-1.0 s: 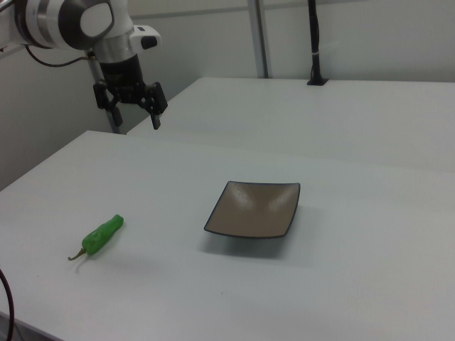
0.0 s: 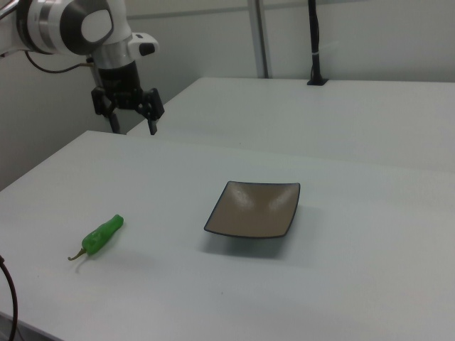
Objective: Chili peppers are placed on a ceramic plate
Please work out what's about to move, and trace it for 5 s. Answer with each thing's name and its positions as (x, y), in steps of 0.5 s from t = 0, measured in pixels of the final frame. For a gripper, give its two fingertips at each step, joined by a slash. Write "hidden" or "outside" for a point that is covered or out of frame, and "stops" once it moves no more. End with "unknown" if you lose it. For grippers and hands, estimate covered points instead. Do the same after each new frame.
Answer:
green chili pepper: (101, 236) (101, 236) (101, 236) (101, 236) (101, 236) (101, 236) (101, 236) (103, 237) (111, 206) (119, 171) (167, 152)
gripper: (153, 133)/(119, 131) (126, 146)/(93, 143) (115, 164)/(85, 161) (124, 189)/(96, 184) (119, 216)/(90, 213) (118, 235)/(91, 233) (118, 237)/(92, 236) (112, 240)/(100, 239) (113, 224)/(101, 223) (130, 174)/(117, 172) (181, 152)/(166, 150)

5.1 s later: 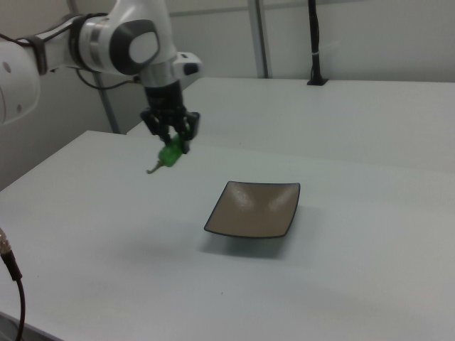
green chili pepper: (173, 150) (217, 170) (238, 186) (249, 199) (260, 213) stops
gripper: (188, 153)/(173, 151) (231, 171)/(216, 169) (262, 197)/(247, 195) (272, 212)/(257, 210) (272, 218)/(257, 216) (279, 218)/(250, 215) (278, 198)/(245, 194) (238, 157)/(205, 154) (179, 132)/(149, 128) (133, 134)/(102, 130) (149, 131)/(118, 126)

